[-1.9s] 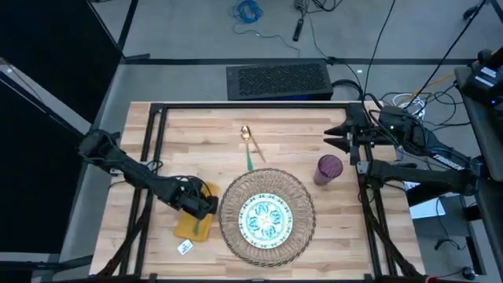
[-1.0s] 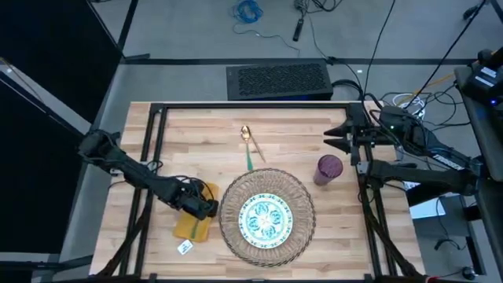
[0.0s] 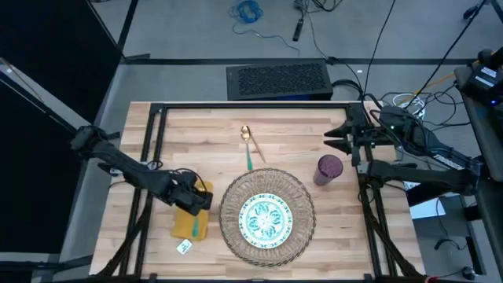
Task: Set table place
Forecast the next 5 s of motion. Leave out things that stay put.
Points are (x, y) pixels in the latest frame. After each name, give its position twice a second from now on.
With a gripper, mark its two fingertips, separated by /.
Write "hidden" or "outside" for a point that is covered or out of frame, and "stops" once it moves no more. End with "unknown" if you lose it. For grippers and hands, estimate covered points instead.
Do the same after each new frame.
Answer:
gold fork with green handle: (197, 211) (197, 211) (198, 212) (200, 216) (206, 220) (207, 221) (207, 221) (207, 220) (209, 217) stops
yellow napkin: (193, 210) (193, 210) (193, 210) (195, 214) (200, 219) (201, 219) (201, 219) (202, 218) (205, 216) stops
left gripper: (193, 208)/(201, 208) (190, 210)/(198, 211) (189, 213)/(196, 214) (193, 219)/(199, 221) (196, 221)/(202, 224) (201, 218)/(208, 222) (204, 218)/(212, 222) (206, 219)/(213, 222) (209, 216)/(216, 219) stops

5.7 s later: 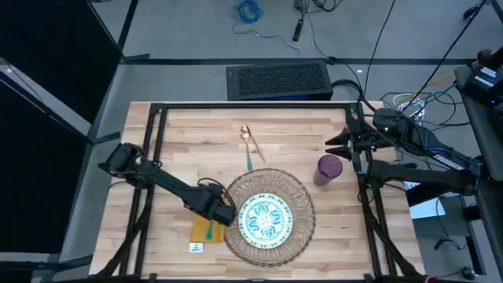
left gripper: (212, 215)/(216, 217) (212, 215)/(216, 217) (212, 215)/(215, 216) (212, 215)/(215, 216) (212, 215)/(215, 216) (213, 212)/(216, 212) (210, 209)/(214, 210) (205, 210)/(209, 210) (203, 210)/(206, 210) (205, 211)/(209, 211) (208, 210)/(212, 210)
right gripper: (325, 142)/(325, 150) (325, 142)/(325, 150) (325, 142)/(325, 150) (325, 142)/(325, 150) (325, 143)/(325, 150) (325, 143)/(325, 150) (325, 145)/(326, 152) (325, 147)/(326, 155) (322, 148)/(323, 156) (311, 148)/(310, 155) (308, 146)/(307, 153)

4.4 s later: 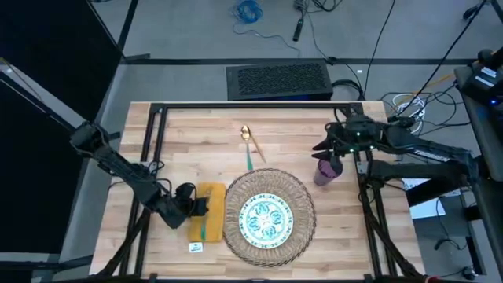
left gripper: (204, 211)/(208, 211) (207, 210)/(211, 210) (208, 212)/(212, 212) (208, 210)/(213, 210) (209, 206)/(213, 205) (209, 197)/(212, 197) (215, 189)/(219, 193) (212, 146)/(217, 153) (211, 129)/(217, 136) (216, 132)/(221, 139) (220, 135)/(224, 142)
right gripper: (312, 149)/(311, 156) (308, 145)/(307, 153) (308, 146)/(307, 154) (308, 147)/(307, 154) (307, 147)/(307, 154) (307, 147)/(307, 154) (307, 147)/(307, 154) (282, 131)/(282, 139) (256, 118)/(259, 125) (255, 127)/(259, 130) (254, 136)/(259, 135)

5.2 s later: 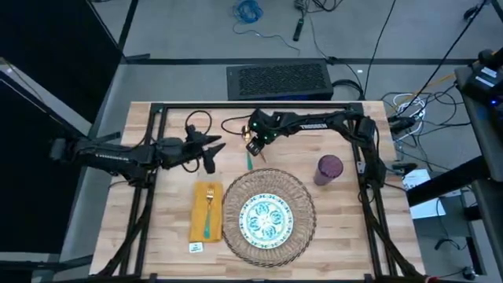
gold knife: (255, 144) (257, 143) (258, 141) (260, 141) (262, 141) (263, 141) (263, 141) (263, 141) (263, 141) (263, 141) (264, 136)

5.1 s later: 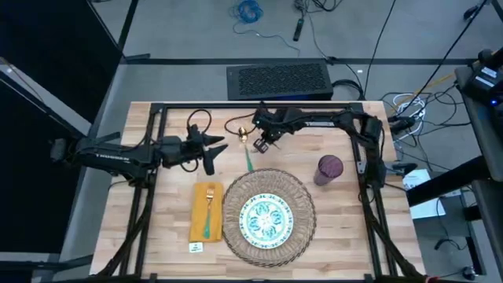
gold knife: (264, 135) (277, 119) (284, 137) (291, 170) (298, 204) (301, 211) (302, 215) (304, 214) stops
left gripper: (225, 138)/(228, 145) (225, 138)/(228, 145) (225, 138)/(228, 145) (225, 139)/(228, 146) (226, 140)/(229, 148) (228, 151)/(229, 160) stops
right gripper: (263, 136)/(266, 134) (276, 120)/(279, 118) (283, 138)/(287, 136) (290, 172)/(293, 170) (296, 207)/(299, 206) (299, 214)/(303, 213) (300, 216)/(303, 215) (302, 215)/(305, 214) (302, 215)/(307, 214) (300, 215)/(308, 214) (297, 214)/(306, 213)

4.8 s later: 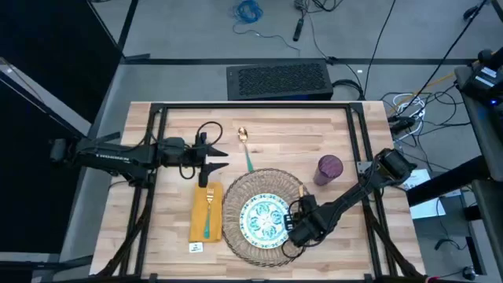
gold spoon with green handle: (246, 148) (246, 148) (246, 148) (246, 148) (246, 148) (246, 148) (246, 148) (246, 148) (246, 148) (247, 146) (246, 137)
left gripper: (229, 155)/(229, 164) (229, 155)/(229, 164) (229, 155)/(229, 164) (223, 151)/(223, 160) (208, 145)/(209, 154) (203, 142)/(204, 152) stops
right gripper: (299, 215)/(308, 215) (294, 212)/(303, 211) (271, 184)/(280, 181) (252, 154)/(261, 151) (247, 151)/(255, 148) (243, 149)/(252, 146) (241, 147)/(250, 144) (242, 149)/(250, 146) (243, 151)/(250, 149) (246, 148)/(249, 146) (245, 138)/(248, 137)

